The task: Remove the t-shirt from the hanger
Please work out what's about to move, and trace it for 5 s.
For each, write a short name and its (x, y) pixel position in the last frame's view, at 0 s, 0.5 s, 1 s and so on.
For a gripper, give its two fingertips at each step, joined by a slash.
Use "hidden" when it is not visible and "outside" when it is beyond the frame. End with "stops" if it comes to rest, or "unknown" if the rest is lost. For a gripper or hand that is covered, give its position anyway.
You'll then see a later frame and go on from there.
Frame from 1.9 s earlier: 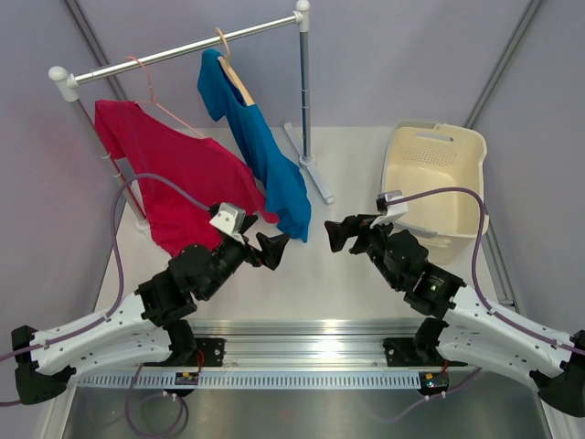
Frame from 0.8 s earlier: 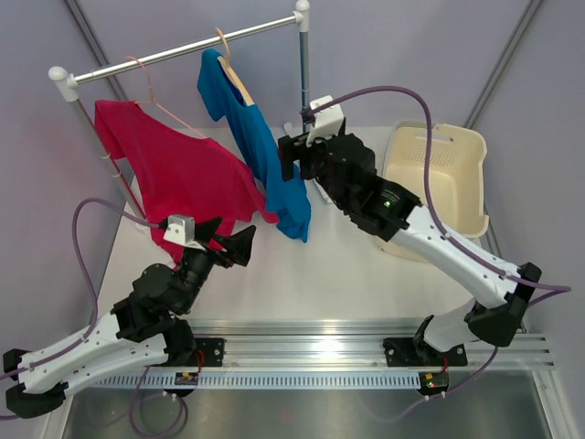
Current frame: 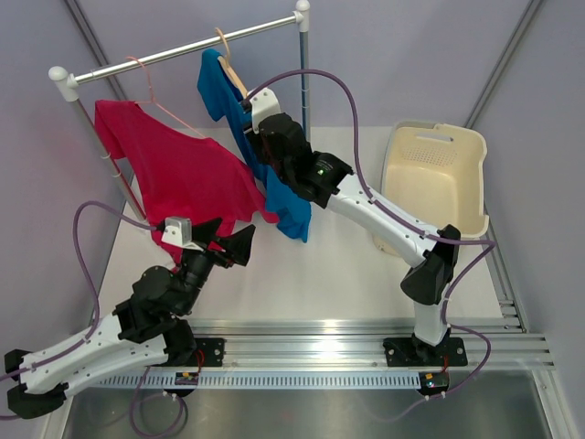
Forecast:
blue t-shirt: (261, 149) (263, 149) (268, 149) (273, 149) (275, 149) (278, 148) (284, 152) (279, 153) (275, 149) (271, 146) (271, 143)
beige plastic hanger: (235, 88) (239, 87) (248, 86) (258, 87) (262, 87) (266, 87) (271, 90) (268, 90) (264, 86) (260, 83) (260, 81)
robot's left gripper: (222, 218)/(253, 224) (228, 219)/(259, 227) (230, 219)/(262, 228) (235, 220)/(267, 229) stops
robot's right gripper: (258, 139)/(270, 133) (262, 133)/(270, 129) (273, 117)/(282, 112) (274, 113)/(283, 108) (279, 103)/(288, 99) (280, 98)/(290, 94) (285, 92)/(295, 88) (286, 105)/(295, 101) (276, 120)/(293, 111) (268, 110)/(287, 100) (274, 112)/(280, 109)

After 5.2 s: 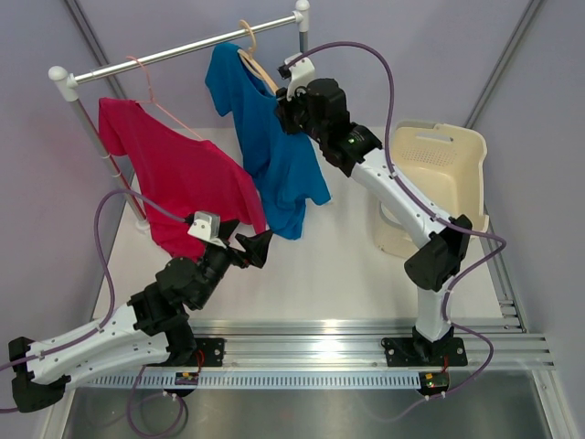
blue t-shirt: (272, 143) (284, 136) (301, 161) (320, 196) (331, 218) (330, 221) (330, 225) (328, 231) (327, 235) (324, 234) (314, 233)
beige plastic hanger: (261, 81) (276, 71) (297, 106) (320, 153) (336, 178) (335, 183) (332, 186) (325, 191) (320, 194) (311, 193) (289, 192)
robot's left gripper: (240, 220)/(271, 229) (239, 220)/(271, 229) (231, 204)/(261, 215) (249, 178)/(281, 193) (313, 180)/(341, 197) (325, 180)/(352, 190) (325, 169)/(351, 182) (316, 163)/(344, 178) (324, 167)/(332, 172) (319, 170)/(322, 172) (278, 165)/(282, 166)
robot's right gripper: (276, 111)/(281, 108) (290, 106)/(296, 103) (311, 124)/(318, 121) (349, 200)/(355, 196) (359, 222)/(364, 217) (362, 225)/(366, 221) (359, 227)/(363, 222) (351, 230)/(356, 225) (351, 232)/(355, 227) (345, 235)/(356, 223) (350, 246)/(366, 227)

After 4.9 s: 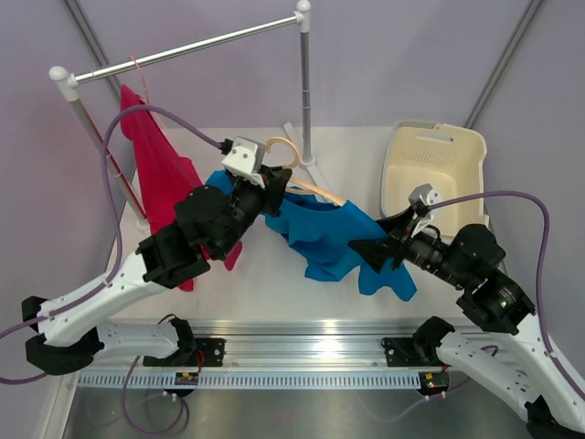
blue t-shirt: (316, 233) (306, 233) (297, 230) (299, 239) (300, 247) (301, 250) stops
beige plastic hanger: (292, 192) (275, 192) (257, 191) (289, 202) (298, 218) (304, 234) (312, 246) (314, 241) (314, 239) (314, 220) (305, 180)
red t-shirt: (175, 187) (178, 192) (177, 192) (181, 195) (181, 191) (180, 188) (183, 187) (183, 187) (183, 187) (181, 185) (179, 174)
robot's left gripper: (286, 168)/(290, 169) (261, 168)/(265, 169) (216, 169)/(219, 170) (236, 173)/(239, 173) (261, 180)/(263, 181) (265, 204)/(267, 207) (296, 217)/(299, 219) (301, 211)/(304, 213) (300, 209)/(303, 211) (267, 190)/(300, 213) (243, 211)/(273, 233)
robot's right gripper: (349, 241)/(364, 224) (366, 239)/(366, 239) (383, 223)/(383, 223) (365, 220)/(365, 220) (345, 201)/(345, 201) (346, 171)/(378, 162) (352, 237)/(368, 208) (335, 258)/(350, 232) (336, 251)/(339, 247) (337, 237)/(340, 233) (328, 199)/(332, 196)

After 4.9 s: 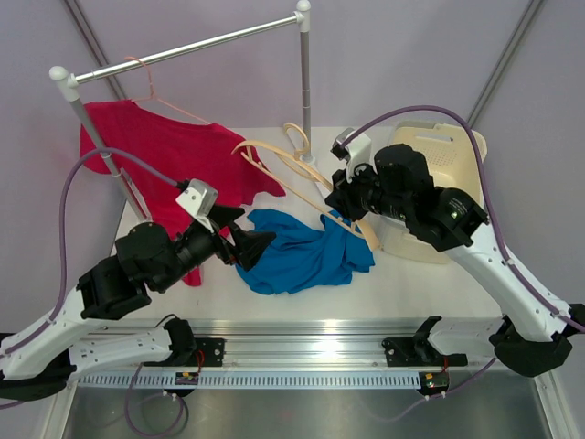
blue t-shirt: (302, 252) (302, 252) (302, 252) (302, 252) (302, 252) (302, 252) (302, 252) (302, 252) (302, 252) (303, 252) (397, 143)
beige plastic hanger: (304, 183) (304, 157) (292, 127) (274, 93) (261, 70) (257, 84) (262, 84) (261, 84) (260, 84) (263, 81) (268, 75)
robot's left gripper: (245, 210)/(275, 232) (246, 227)/(275, 246) (259, 234)/(287, 251) (264, 243)/(291, 260) (262, 243)/(288, 260) (260, 243)/(286, 260) (248, 237)/(277, 250) (222, 236)/(253, 243) (220, 236)/(252, 242) stops
robot's right gripper: (327, 199)/(331, 196) (337, 176)/(341, 172) (309, 150)/(314, 147) (280, 106)/(285, 103) (268, 93)/(273, 91) (253, 105)/(279, 94) (289, 162)/(322, 148) (300, 254)/(326, 240) (290, 269)/(312, 257) (308, 255)/(308, 255) (407, 137)/(407, 137)

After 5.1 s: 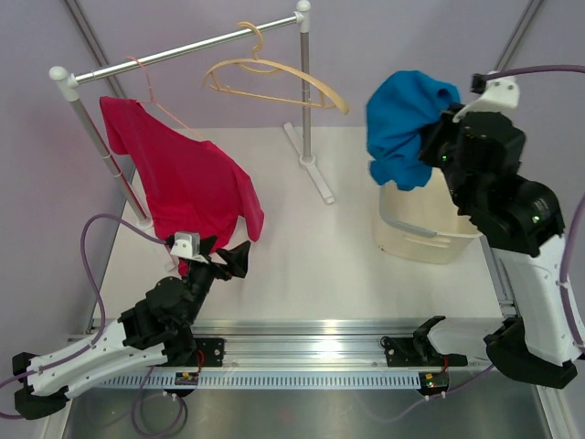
blue t-shirt: (412, 126) (417, 174) (421, 183) (416, 198) (418, 204) stops
beige plastic hanger: (269, 74) (255, 78) (262, 83) (249, 88) (254, 83) (251, 88) (256, 89) (263, 84) (261, 80) stops
pink wire hanger: (162, 117) (162, 117) (162, 117) (162, 117) (162, 117) (162, 117) (162, 117) (162, 117) (161, 117) (160, 114) (159, 103)
robot's left gripper: (216, 236)/(248, 240) (217, 237)/(249, 242) (218, 237)/(250, 242) (219, 237)/(250, 243) (217, 237)/(249, 237) (177, 193)/(214, 176) (199, 165)/(237, 146) (185, 160)/(218, 138) (189, 165)/(217, 146) (198, 161)/(209, 154) (197, 155)/(198, 154)
robot's right gripper: (429, 129)/(429, 129) (428, 144)/(428, 144) (437, 158)/(437, 158) (414, 159)/(438, 167) (368, 165)/(397, 169) (334, 231)/(358, 226) (329, 238)/(352, 230) stops

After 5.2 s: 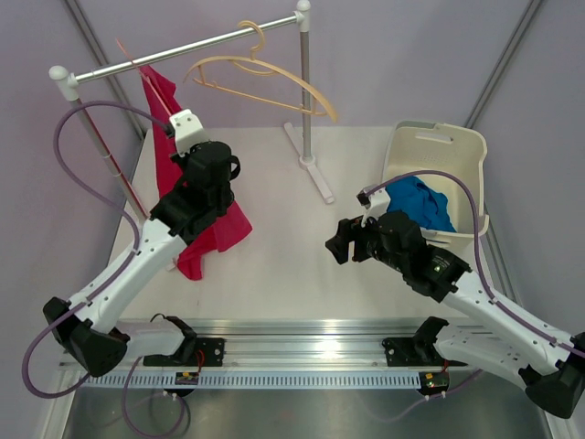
beige plastic hanger: (261, 76) (261, 79) (261, 82) (261, 86) (260, 88) (252, 89) (254, 87) (251, 86) (253, 86) stops
red t-shirt: (189, 183) (193, 178) (205, 189) (226, 220) (254, 241) (272, 249) (279, 247) (285, 241) (298, 231) (315, 223) (327, 221)
pink wire hanger: (158, 99) (163, 97) (186, 122) (230, 175) (274, 215) (297, 224) (306, 216) (321, 200) (339, 187) (350, 180) (349, 175)
robot's left gripper: (192, 151)/(193, 150) (194, 149)/(195, 148) (204, 181)/(205, 181) (217, 234)/(218, 234) (244, 266)/(245, 267) (260, 272)/(261, 273) (261, 262)/(270, 272) (256, 252)/(272, 273) (253, 250)/(253, 250) (238, 222)/(238, 222) (245, 219)/(246, 219)
robot's right gripper: (327, 243)/(350, 234) (326, 244)/(349, 235) (324, 245)/(347, 233) (338, 219)/(358, 199) (310, 202)/(329, 184) (288, 199)/(304, 188) (295, 195)/(297, 194) (322, 158)/(324, 157) (362, 142)/(363, 142) (385, 136)/(385, 136) (382, 132)/(383, 132)

